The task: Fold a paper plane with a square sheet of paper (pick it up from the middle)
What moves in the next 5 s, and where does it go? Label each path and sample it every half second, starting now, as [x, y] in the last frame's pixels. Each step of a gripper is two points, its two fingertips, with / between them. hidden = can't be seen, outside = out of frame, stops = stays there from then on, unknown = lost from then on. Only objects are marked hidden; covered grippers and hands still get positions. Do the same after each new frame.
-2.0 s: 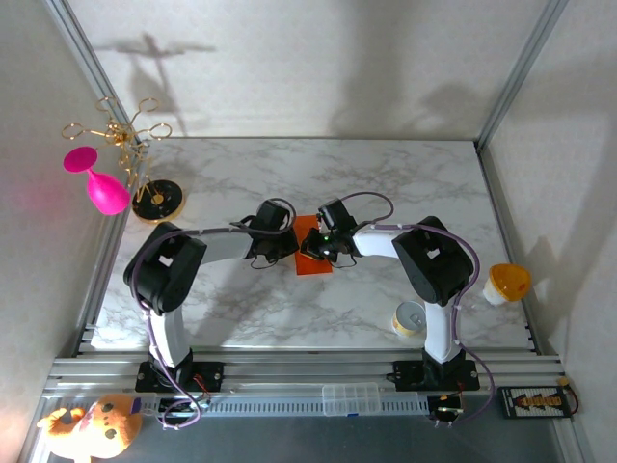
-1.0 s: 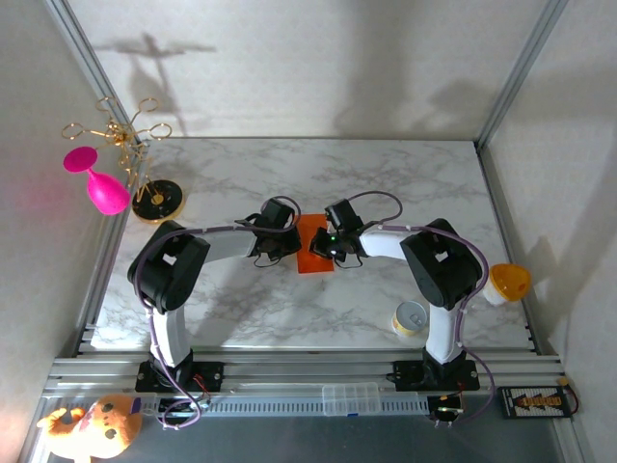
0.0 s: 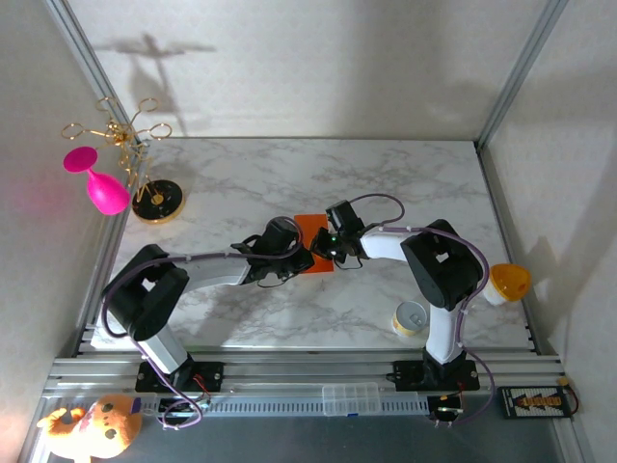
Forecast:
robot's right gripper: [313, 251]/[313, 251] [313, 251]/[313, 251] [313, 251]/[313, 251] [313, 251]/[313, 251] [313, 251]/[313, 251] [313, 251]/[313, 251] [312, 245]/[312, 245] [312, 257]/[313, 257] [313, 257]/[313, 257] [316, 253]/[317, 253] [336, 240]/[336, 240]

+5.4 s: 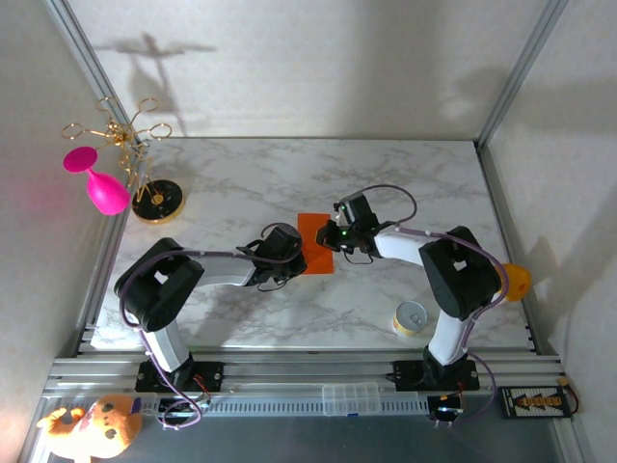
robot's right gripper: [318, 240]/[318, 240] [315, 253]/[315, 254] [315, 254]/[315, 254] [315, 254]/[315, 254] [315, 254]/[315, 254] [315, 254]/[315, 254] [315, 254]/[315, 254] [314, 250]/[314, 250] [317, 248]/[318, 248] [342, 232]/[342, 233] [310, 254]/[311, 254]

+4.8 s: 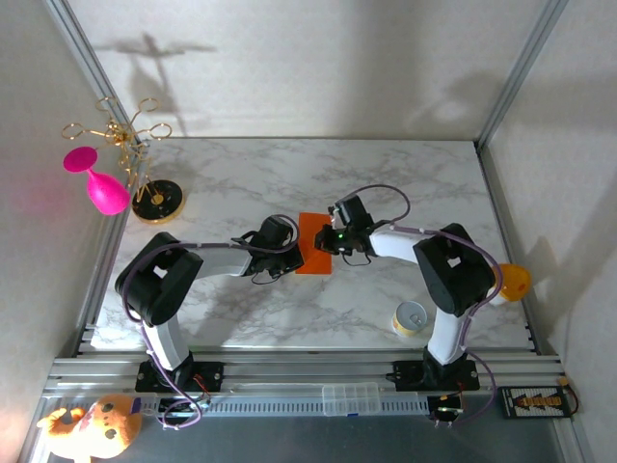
orange paper sheet: [314, 243] [312, 242] [312, 241] [312, 241] [312, 242] [312, 242] [312, 242] [311, 242] [312, 239] [309, 228] [300, 213]
robot's left gripper: [300, 263]/[300, 263] [300, 263]/[300, 263] [300, 263]/[300, 263] [303, 254]/[306, 253] [301, 246]/[301, 246] [298, 249]/[298, 249] [298, 249]/[298, 249] [298, 249]/[298, 249] [299, 248]/[299, 248] [276, 234]/[284, 223] [288, 234]/[291, 218]
robot's right gripper: [316, 245]/[317, 245] [309, 254]/[309, 254] [327, 239]/[327, 239] [339, 231]/[343, 233] [325, 242]/[332, 247] [320, 246]/[326, 251] [316, 246]/[322, 251] [311, 245]/[316, 249] [312, 247]/[313, 248] [310, 226]/[310, 226] [301, 217]/[301, 217]

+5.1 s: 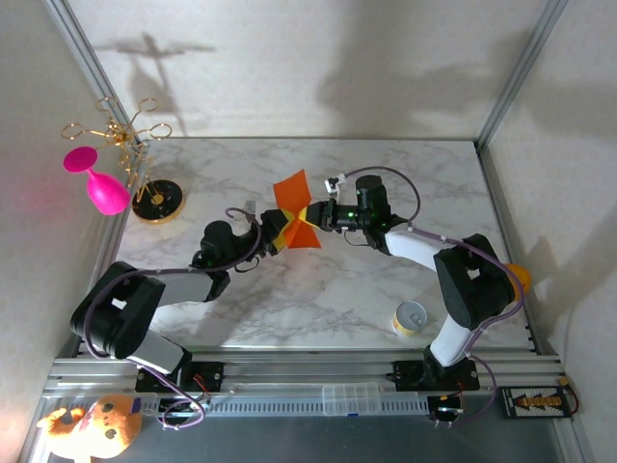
orange paper sheet: [298, 210] [298, 209] [287, 208] [268, 200] [272, 218] [281, 232] [281, 232] [281, 233] [295, 247] [299, 250] [300, 249]
robot's left gripper: [291, 231]/[293, 217] [292, 225]/[294, 220] [293, 222]/[293, 222] [261, 204]/[262, 203] [275, 234]/[279, 235] [287, 237]/[304, 234] [222, 217]/[248, 200] [214, 225]/[239, 206] [234, 251]/[256, 232] [264, 275]/[280, 259] [280, 282]/[287, 274]
robot's right gripper: [300, 217]/[300, 217] [303, 214]/[303, 215] [310, 213]/[317, 218] [340, 199]/[362, 206] [359, 209]/[382, 221] [361, 215]/[381, 228] [295, 230]/[312, 235] [277, 249]/[291, 253] [296, 260]/[311, 263] [297, 250]/[308, 253] [302, 251]/[313, 255]

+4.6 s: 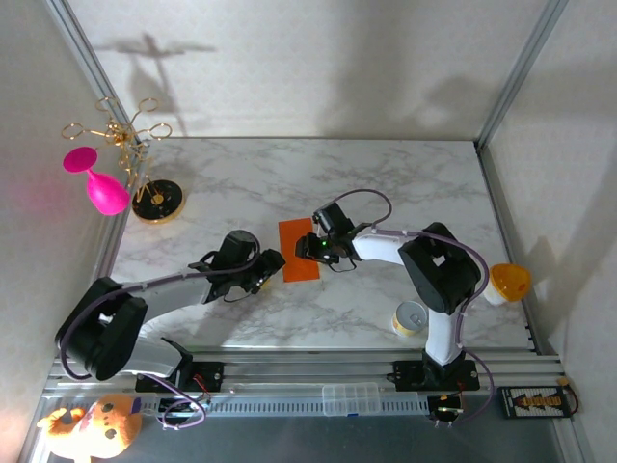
robot's left gripper: [269, 277]/[283, 263] [281, 282]/[287, 275] [286, 277]/[290, 272] [283, 278]/[290, 270] [285, 278]/[293, 269] [287, 274]/[294, 266] [289, 257]/[293, 252] [291, 254]/[292, 253] [292, 252]/[292, 252] stops
robot's right gripper: [298, 254]/[310, 256] [302, 251]/[313, 254] [302, 251]/[313, 255] [303, 251]/[313, 255] [303, 251]/[313, 255] [303, 251]/[313, 255] [303, 251]/[313, 255] [301, 250]/[312, 254] [303, 228]/[323, 227] [303, 275]/[320, 257] [297, 276]/[310, 257]

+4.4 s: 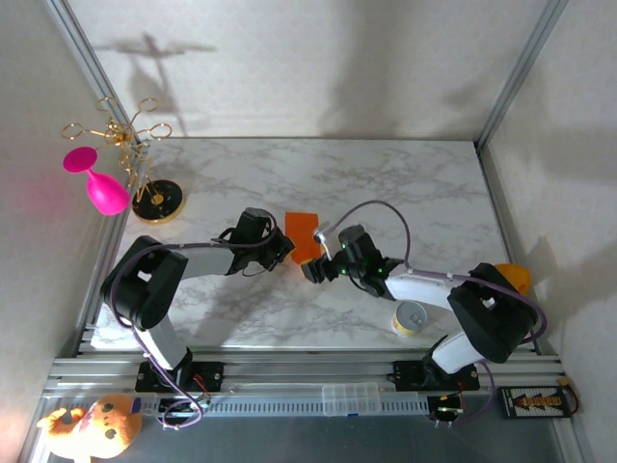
orange paper sheet: [303, 241] [302, 241] [301, 242] [301, 242] [298, 249] [295, 256] [297, 258] stops
robot's left gripper: [294, 248]/[294, 248] [294, 249]/[294, 249] [294, 248]/[294, 248] [291, 250]/[292, 249] [278, 233]/[282, 228] [292, 239]/[293, 238] stops
robot's right gripper: [303, 264]/[321, 249] [297, 277]/[311, 257] [296, 264]/[301, 255] [294, 260]/[294, 260] [292, 269]/[292, 268] [289, 269]/[289, 269] [294, 265]/[294, 265] [300, 262]/[300, 262] stops

